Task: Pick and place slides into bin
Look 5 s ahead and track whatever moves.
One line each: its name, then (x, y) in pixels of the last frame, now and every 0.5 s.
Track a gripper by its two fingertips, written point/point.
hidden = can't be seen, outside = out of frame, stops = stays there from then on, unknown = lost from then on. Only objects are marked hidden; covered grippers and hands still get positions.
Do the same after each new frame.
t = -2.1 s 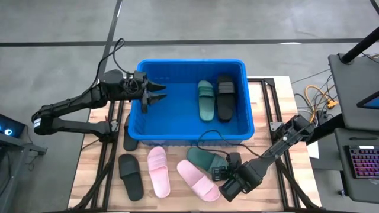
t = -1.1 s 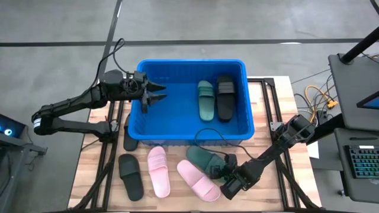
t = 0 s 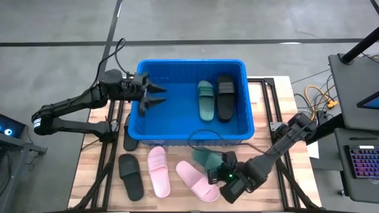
green slide sandal: (214, 162) (213, 147) (214, 138) (214, 140) (216, 142) (216, 143) (216, 144) (215, 143) (214, 134) (214, 118) (207, 105)
robot's left gripper: (166, 91)/(165, 99) (167, 101)/(164, 112) (181, 110)/(180, 121) (195, 120)/(197, 129) (205, 131)/(207, 137) (207, 136)/(209, 141) (210, 138)/(211, 140) (213, 138)/(213, 138) (213, 131)/(213, 131) (211, 113)/(211, 113) (204, 94)/(204, 94)
robot's right gripper: (214, 170)/(214, 170) (220, 156)/(220, 156) (222, 142)/(222, 142) (220, 143)/(220, 143) (219, 143)/(219, 143) (219, 145)/(219, 145) (218, 145)/(218, 145) (217, 144)/(217, 144) (222, 138)/(226, 138) (233, 125)/(238, 125) (238, 110)/(243, 109)

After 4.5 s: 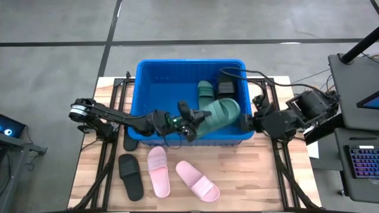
green slide sandal: (214, 118) (207, 105) (198, 92) (204, 92) (207, 97) (207, 99) (205, 96) (206, 95) (206, 97) stops
robot's left gripper: (211, 113)/(211, 113) (204, 94)/(204, 94) (194, 81)/(194, 81) (200, 77)/(200, 77) (204, 85)/(204, 85) (206, 90)/(206, 90) (201, 85)/(201, 85) (204, 84)/(204, 84) (203, 87)/(203, 87) (206, 86)/(206, 86) (208, 88)/(208, 89)
robot's right gripper: (233, 125)/(238, 125) (238, 110)/(243, 109) (241, 93)/(246, 90) (240, 95)/(245, 92) (241, 96)/(246, 91) (246, 92)/(251, 88) (249, 91)/(253, 87) stops

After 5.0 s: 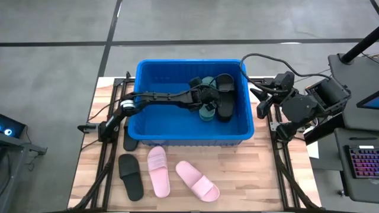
robot's left gripper: (208, 88)/(208, 89) (211, 90)/(213, 96) (211, 89)/(214, 96) (211, 88)/(214, 96) (205, 97)/(205, 106) (165, 101)/(167, 110) (145, 107)/(146, 116) (125, 100)/(128, 109) (123, 117)/(125, 124) (120, 128)/(121, 135) (128, 133)/(128, 139)
robot's right gripper: (251, 89)/(254, 86) (251, 89)/(254, 85) (252, 88)/(255, 85) (252, 88)/(255, 85) (254, 87)/(256, 84) (253, 87)/(255, 84) (252, 87)/(254, 85) (244, 93)/(246, 91) (239, 97)/(241, 95) stops

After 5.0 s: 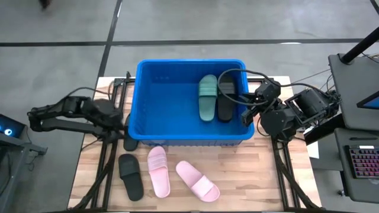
pink slide sandal: (159, 172) (159, 172) (159, 172) (159, 172) (159, 172) (159, 172) (159, 172) (158, 171) (158, 174) (160, 176) (170, 171)
robot's left gripper: (128, 133)/(128, 139) (139, 121)/(138, 129) (160, 132)/(159, 143) (163, 155)/(164, 166) (159, 170)/(160, 180) (161, 168)/(162, 177) (157, 163)/(159, 172) (153, 157)/(155, 165) (155, 162)/(156, 164) (157, 165)/(157, 165) (169, 171)/(169, 171)

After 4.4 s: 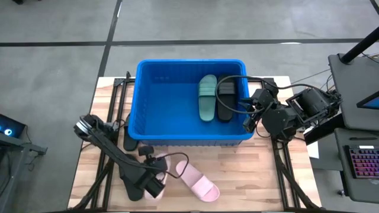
pink slide sandal: (158, 177) (168, 172) (178, 168) (186, 158) (183, 130) (181, 102) (180, 89) (182, 97) (186, 99) (189, 100) (189, 100)
robot's left gripper: (157, 164)/(157, 164) (165, 171)/(165, 171) (177, 162)/(177, 162) (190, 139)/(190, 139) (191, 109)/(191, 109) (184, 79)/(184, 79) (179, 77)/(179, 77) (181, 85)/(181, 85) (186, 88)/(186, 88) (189, 88)/(189, 88) (190, 88)/(190, 89)
robot's right gripper: (239, 102)/(240, 100) (239, 102)/(240, 100) (239, 102)/(240, 100) (239, 103)/(240, 100) (244, 89)/(246, 87) (256, 75)/(258, 73) (254, 76)/(256, 74) (257, 75)/(258, 74) stops

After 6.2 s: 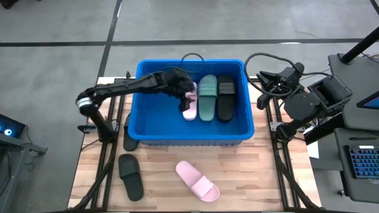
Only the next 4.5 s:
robot's left gripper: (193, 90)/(195, 99) (190, 106)/(187, 114) (191, 132)/(189, 138) (193, 161)/(193, 169) (196, 177)/(197, 184) (198, 180)/(200, 187) (198, 181)/(200, 188) (199, 183)/(201, 191) (199, 185)/(200, 191) (197, 192)/(197, 192)

